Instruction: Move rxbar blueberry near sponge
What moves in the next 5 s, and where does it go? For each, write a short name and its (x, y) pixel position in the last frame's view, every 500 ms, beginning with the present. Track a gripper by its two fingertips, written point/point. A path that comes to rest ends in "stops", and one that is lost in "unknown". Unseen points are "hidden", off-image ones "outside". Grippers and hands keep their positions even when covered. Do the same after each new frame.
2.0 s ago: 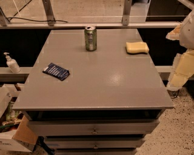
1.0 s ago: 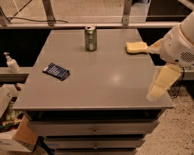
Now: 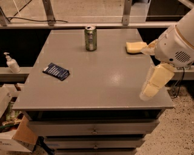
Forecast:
white and yellow robot gripper: (143, 98)/(142, 51) (139, 98)/(139, 53) (127, 96)/(131, 57) (111, 94)/(118, 57) (96, 92)/(105, 58) (83, 93)/(93, 58) (79, 94)/(89, 58) (76, 95)/(89, 61) (69, 93)/(86, 61) (62, 91)/(83, 61) (56, 88)/(78, 60)

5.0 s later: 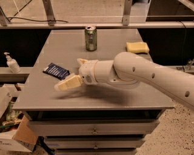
blue rxbar blueberry packet: (56, 72) (56, 72) (56, 72) (57, 71) (61, 71) (70, 72) (84, 72) (104, 69) (121, 63) (130, 55) (130, 53)
white and yellow robot gripper: (56, 88)/(78, 60) (54, 85)/(75, 60) (52, 82)/(70, 60) (56, 78)/(68, 63) (64, 76)/(71, 66) (73, 76)/(80, 67) (85, 76)/(93, 67) (105, 74)/(114, 67) (122, 68)/(132, 63) (131, 60)/(141, 57) (130, 56)/(139, 53)

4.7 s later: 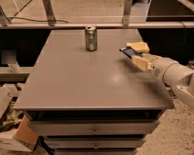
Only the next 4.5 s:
blue rxbar blueberry packet: (132, 54) (128, 52) (126, 52) (124, 53) (124, 54) (124, 56) stops
white and yellow robot gripper: (133, 58)/(142, 55) (129, 56)/(138, 52) (127, 55)/(135, 51) (124, 54)/(133, 51) (125, 55)/(133, 52) (125, 56)/(135, 53) (121, 58)/(138, 53) (118, 60)/(144, 52) (118, 63)/(145, 51) (117, 66)/(144, 52)

